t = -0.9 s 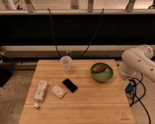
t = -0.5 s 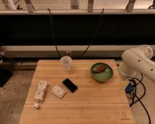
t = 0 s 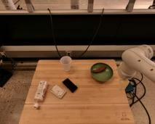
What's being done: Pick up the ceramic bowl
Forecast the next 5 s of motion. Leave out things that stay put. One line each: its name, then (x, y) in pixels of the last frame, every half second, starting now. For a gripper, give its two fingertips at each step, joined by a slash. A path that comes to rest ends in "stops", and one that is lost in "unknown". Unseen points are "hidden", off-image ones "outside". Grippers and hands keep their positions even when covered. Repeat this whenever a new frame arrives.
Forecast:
robot's right gripper: (121, 90)/(116, 72) (121, 90)/(116, 72) (119, 87)/(113, 70) (117, 86)/(111, 70) (118, 85)/(111, 71) (117, 85)/(109, 71) (116, 86)/(108, 72) (115, 86)/(107, 73) (115, 87)/(107, 75) (115, 88)/(106, 76) (115, 89)/(106, 77)

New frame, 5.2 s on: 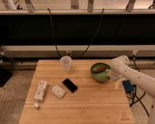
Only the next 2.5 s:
green ceramic bowl: (102, 72) (103, 72) (106, 74) (107, 74) (107, 73) (107, 73)
brown sausage: (99, 70) (101, 69) (105, 71) (107, 72) stops
robot's right gripper: (114, 89)/(107, 78) (113, 88)/(108, 80) (111, 84)/(110, 83) (112, 84)/(111, 83) (113, 80)/(113, 79) (114, 79)/(113, 78)

